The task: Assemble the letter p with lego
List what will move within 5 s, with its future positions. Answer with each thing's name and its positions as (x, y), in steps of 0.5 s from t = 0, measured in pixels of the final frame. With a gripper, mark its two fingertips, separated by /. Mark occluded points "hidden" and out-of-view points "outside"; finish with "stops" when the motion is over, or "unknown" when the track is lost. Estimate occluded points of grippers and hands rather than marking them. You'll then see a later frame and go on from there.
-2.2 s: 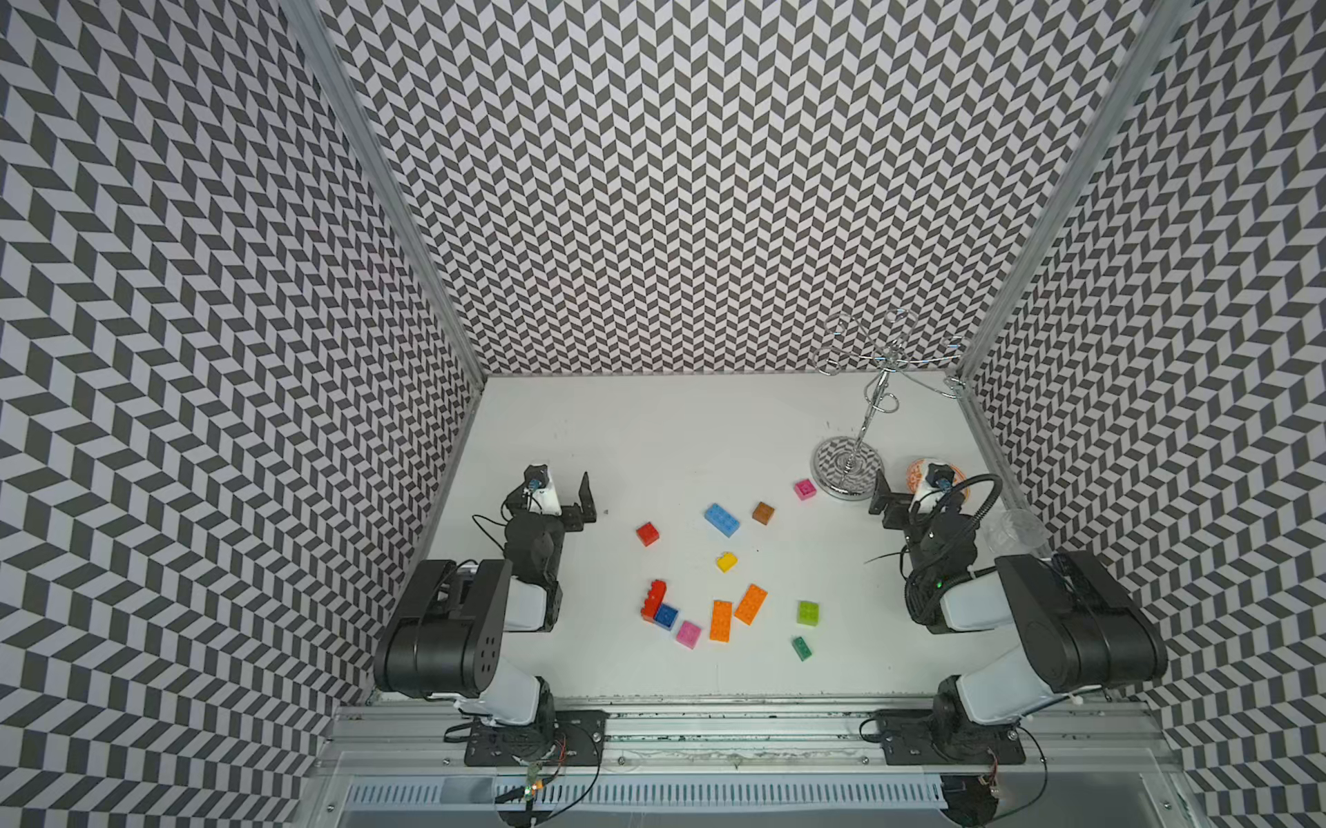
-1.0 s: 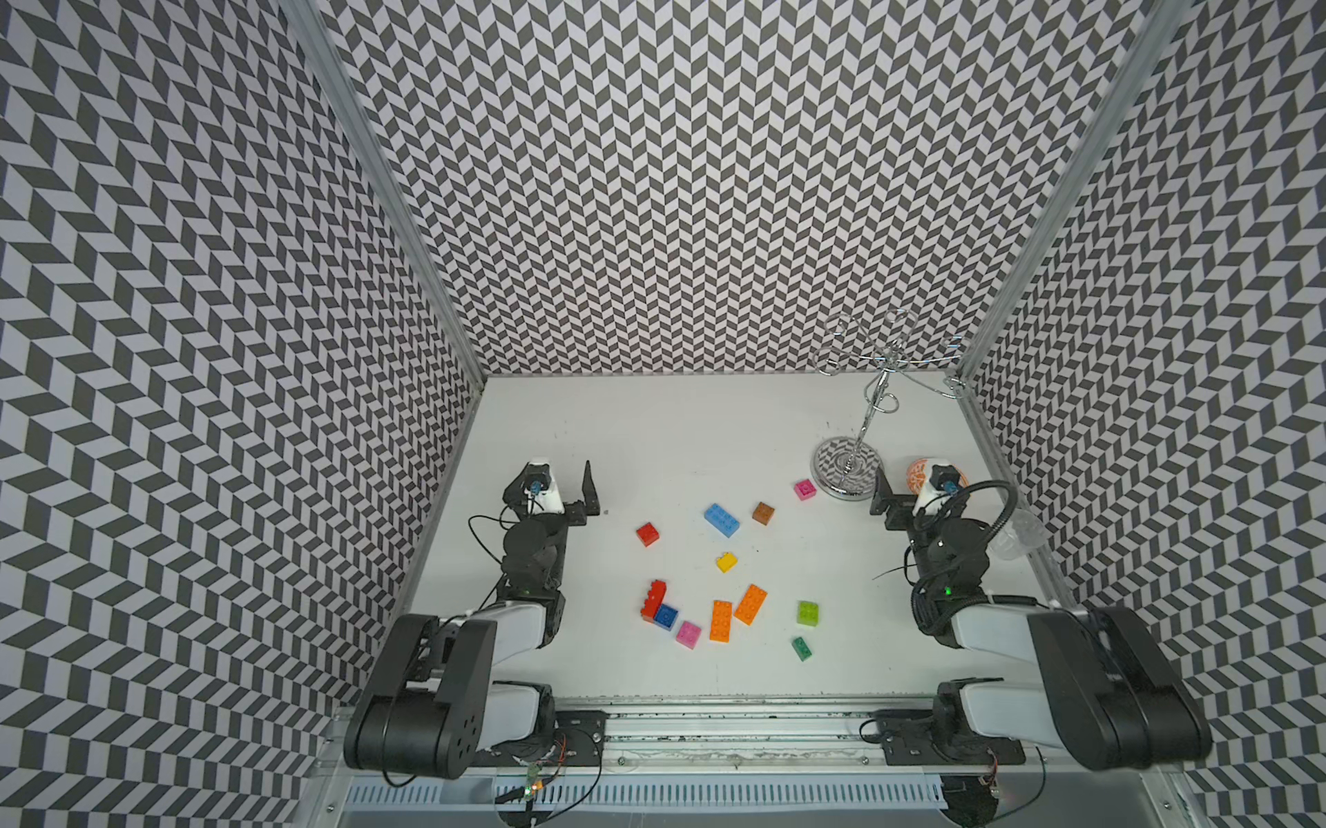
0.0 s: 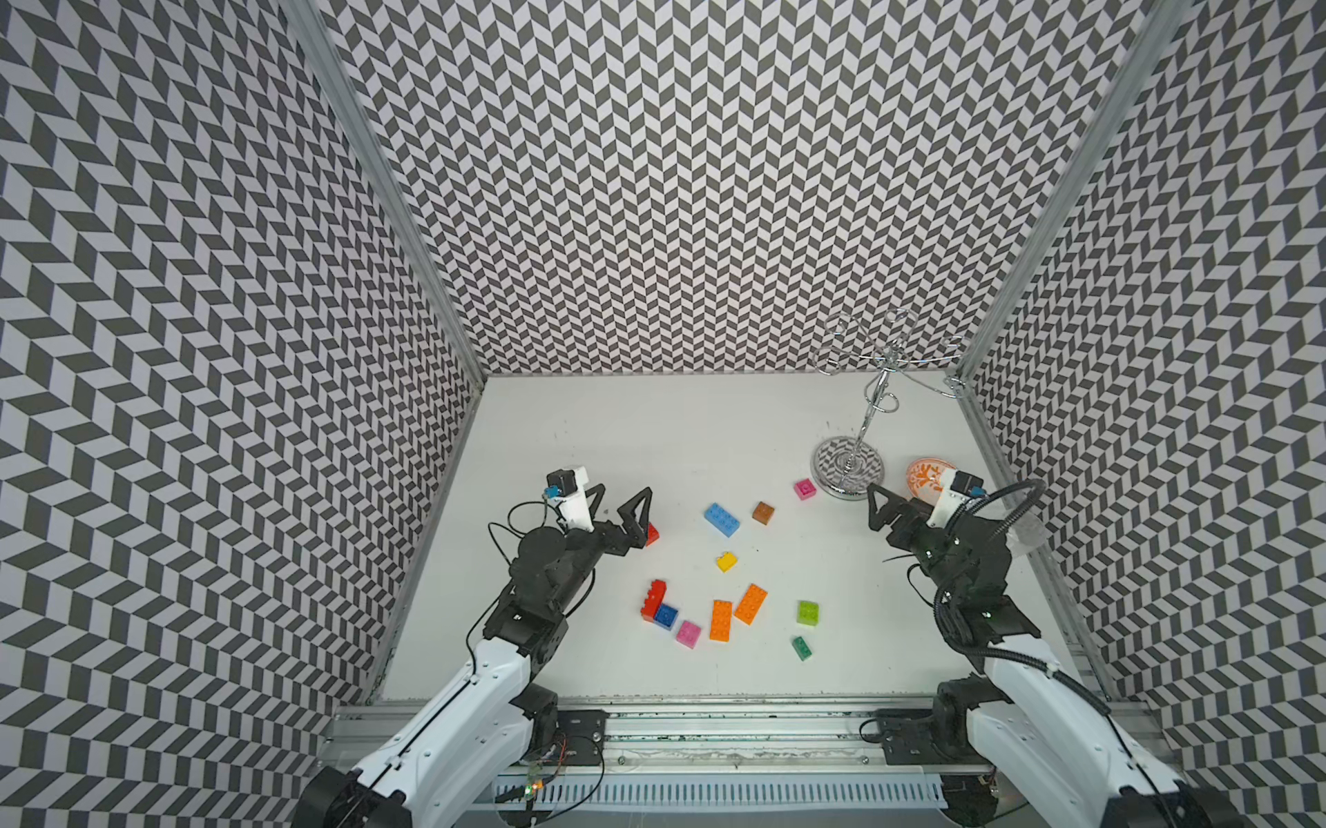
long orange lego brick: (750, 602) (750, 602) (750, 602) (750, 602) (750, 602) (750, 602) hidden hidden (752, 553) (758, 562) (762, 567)
left gripper: (603, 484)/(651, 486) (624, 493)/(667, 496) (644, 501)/(683, 505) (709, 533)/(740, 548) (750, 580)/(772, 604) (743, 595)/(765, 616) (741, 603)/(761, 620) (741, 598)/(759, 611) (749, 544)/(762, 550) (758, 548)/(766, 554) (762, 553)/(769, 559)
right gripper: (870, 484)/(918, 497) (820, 518)/(861, 522) (770, 552)/(805, 548) (785, 548)/(812, 540) (816, 530)/(835, 521) (819, 536)/(838, 528) (815, 542)/(836, 535) (809, 550)/(831, 542) (793, 566)/(811, 548) (778, 576)/(789, 552) (765, 580)/(773, 555)

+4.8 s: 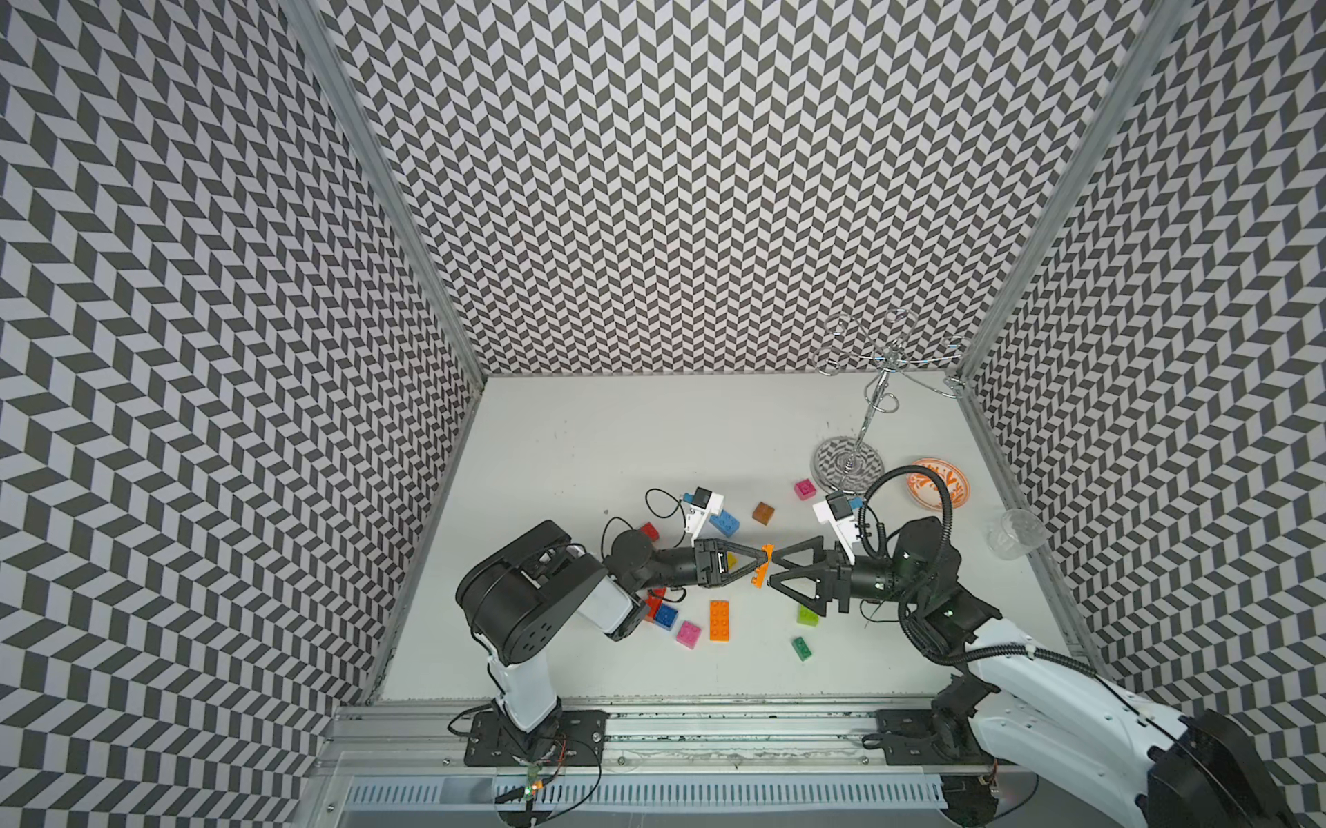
left gripper: (762, 553)/(769, 559) (762, 553)/(769, 559) (762, 553)/(769, 559) (723, 532)/(734, 538) (693, 498)/(711, 501) (648, 501)/(682, 499) (636, 501)/(674, 499) (632, 505)/(671, 505) (634, 509)/(673, 507) stops
right gripper: (769, 582)/(775, 555) (759, 578)/(770, 557) (752, 578)/(765, 567) (754, 574)/(765, 565) (751, 578)/(765, 567) (747, 581)/(763, 569) (742, 564)/(762, 552) (751, 524)/(764, 506) (750, 522)/(768, 505) (762, 530)/(774, 515) (765, 535)/(775, 521)

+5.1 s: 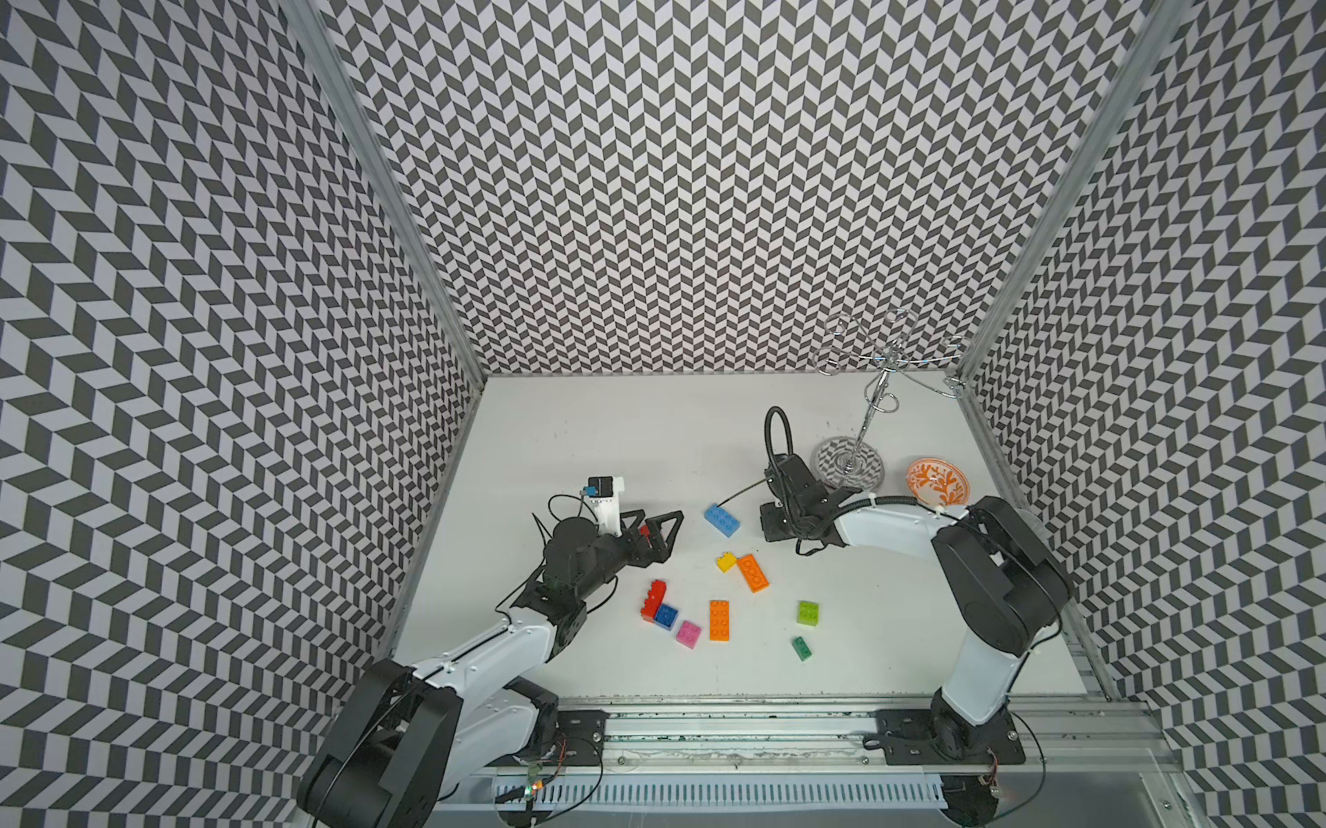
small brown lego brick: hidden (750, 515) (744, 532) (738, 549) (740, 553) (740, 551) (740, 551) (738, 551) (740, 538) (758, 536) hidden
left gripper: (644, 509)/(684, 511) (669, 509)/(698, 517) (687, 512)/(714, 531) (704, 515)/(729, 544) (711, 526)/(733, 555) (719, 536)/(742, 571) (729, 538)/(750, 563) (731, 544)/(748, 561) (733, 536)/(748, 546) (750, 547)/(762, 558) (748, 561)/(762, 570)
right gripper: (765, 536)/(775, 522) (744, 526)/(754, 511) (738, 539)/(748, 528) (731, 553)/(742, 544) (733, 557)/(744, 546) (736, 557)/(744, 546) (736, 557)/(744, 546) (736, 557)/(744, 544) (746, 553)/(752, 532) (786, 515)/(805, 501) (803, 514)/(823, 504)

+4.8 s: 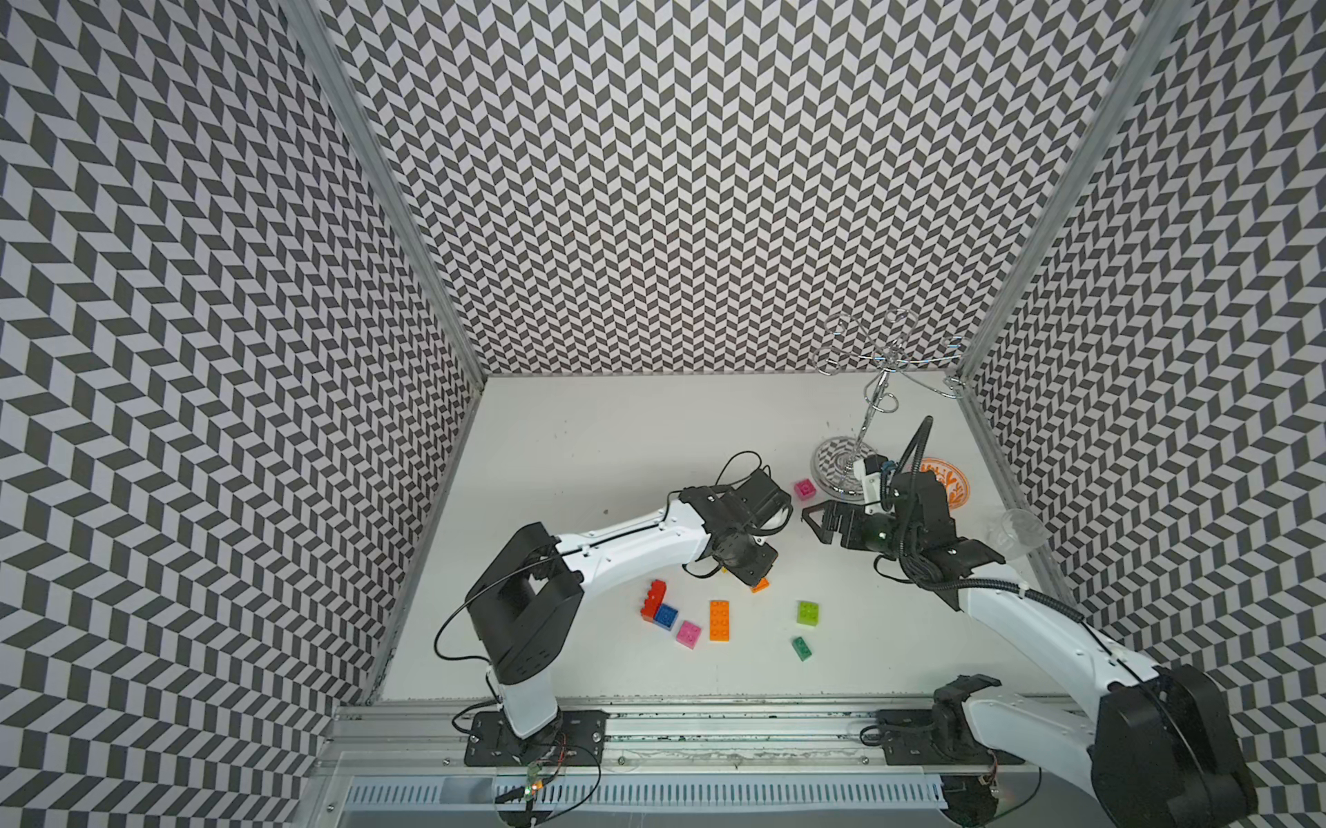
left gripper: (750, 567)/(762, 578) (746, 551)/(760, 559) (720, 543)/(735, 551) (695, 536)/(709, 544) (692, 536)/(706, 544) (704, 546)/(719, 555) (742, 546)/(762, 551) stops
right gripper: (802, 513)/(823, 503) (804, 515)/(825, 505) (777, 547)/(796, 534) (749, 579)/(768, 563) (748, 584)/(762, 569) (777, 573)/(783, 555) (821, 528)/(833, 513) (830, 529)/(846, 517) stops

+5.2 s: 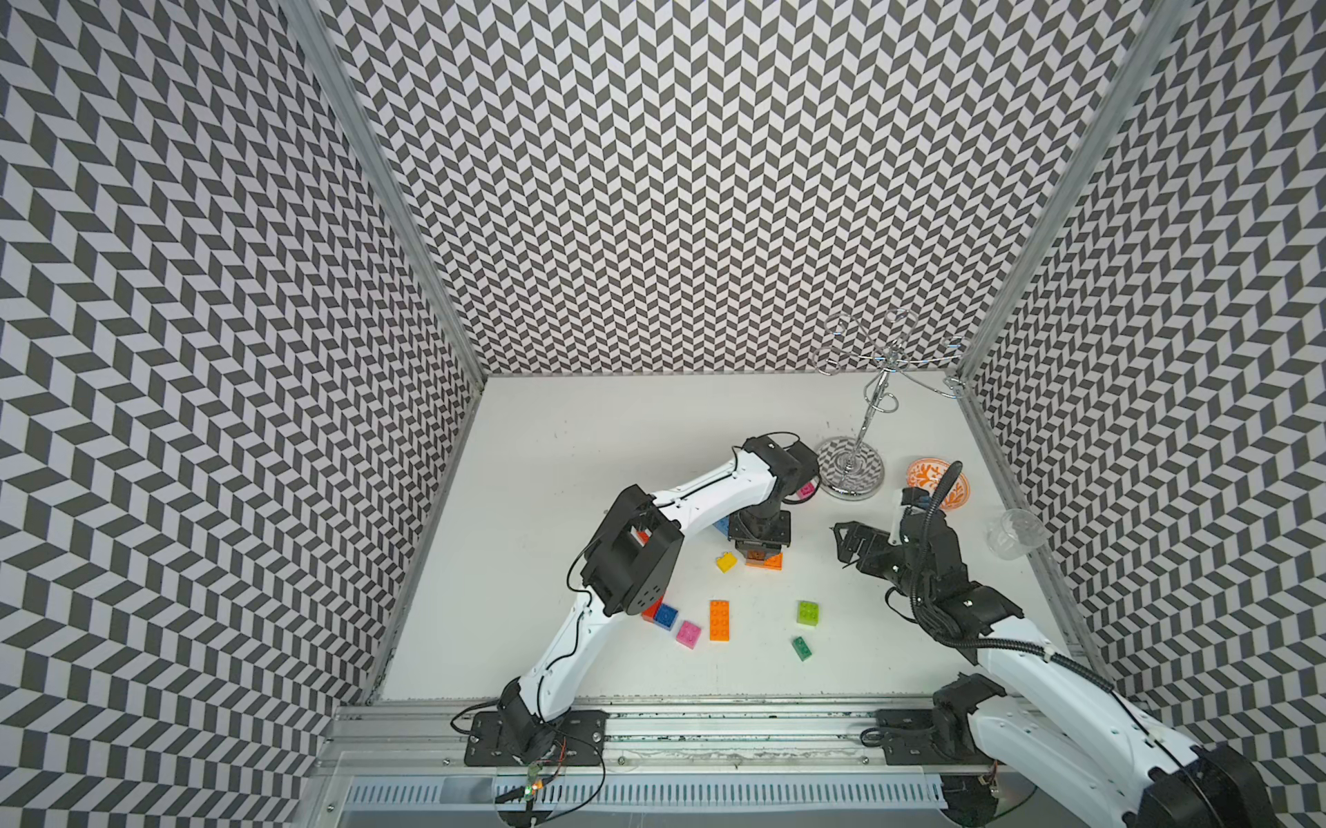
small yellow lego brick: (725, 561) (725, 561) (725, 561) (725, 561) (725, 561) (725, 561) (725, 561) (728, 559) (754, 544) (771, 545) (775, 546)
left gripper: (746, 553)/(769, 555) (742, 543)/(789, 547) (745, 527)/(777, 529) (702, 517)/(728, 514) (697, 542)/(736, 527) (693, 570)/(743, 543) (706, 572)/(740, 552) (720, 566)/(738, 551) (743, 551)/(762, 536) (759, 553)/(778, 537) (764, 555)/(783, 538)
right gripper: (833, 530)/(854, 522) (826, 533)/(847, 524) (812, 541)/(837, 534) (806, 544)/(833, 538) (804, 544)/(833, 538) (804, 544)/(833, 538) (805, 546)/(834, 540) (799, 552)/(829, 545) (787, 559)/(815, 547) (776, 558)/(792, 548) (774, 554)/(787, 544)

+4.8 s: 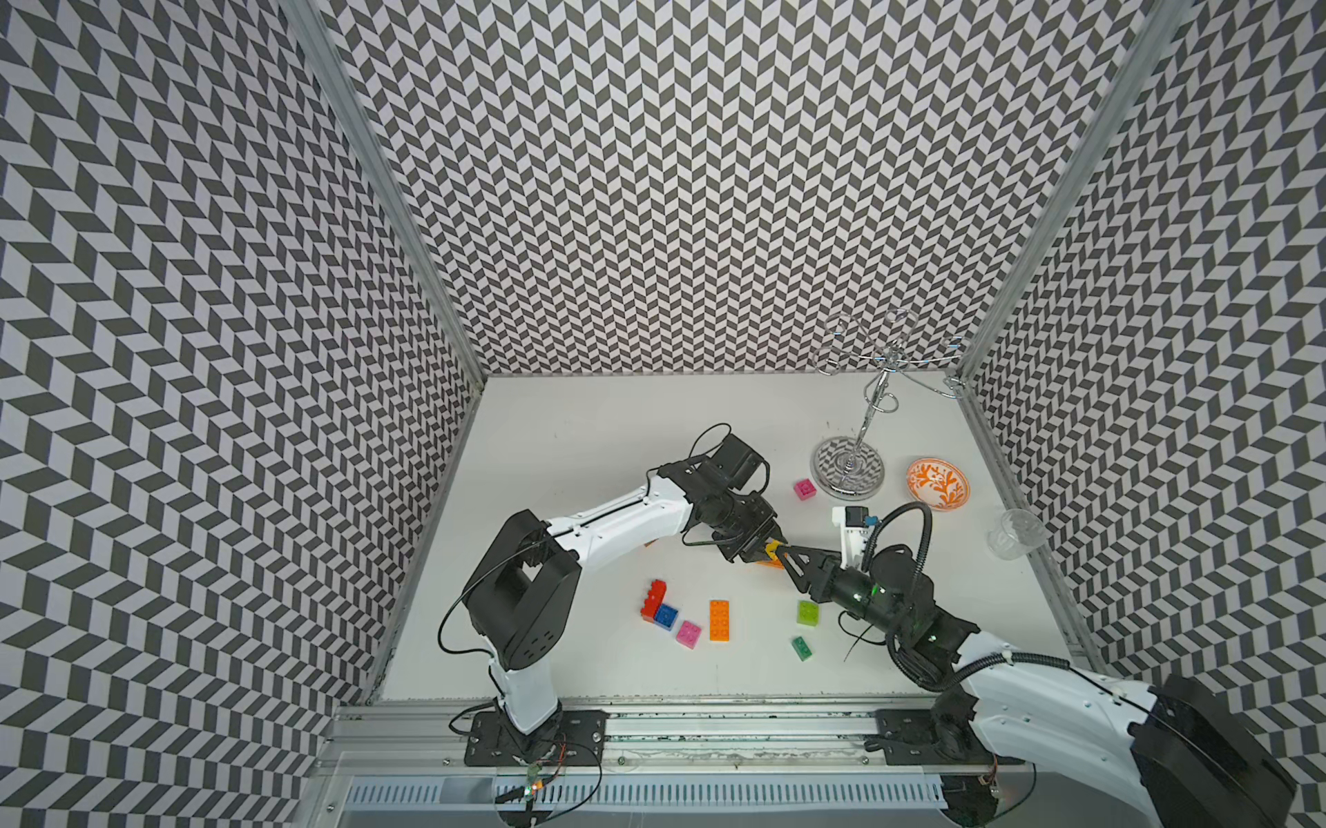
left gripper: (762, 555)/(781, 538) (766, 556)/(785, 538) (762, 563)/(796, 534) (686, 493)/(713, 472) (700, 503)/(719, 507) (718, 516)/(733, 521) (735, 529)/(747, 535) (743, 535)/(753, 541) stops

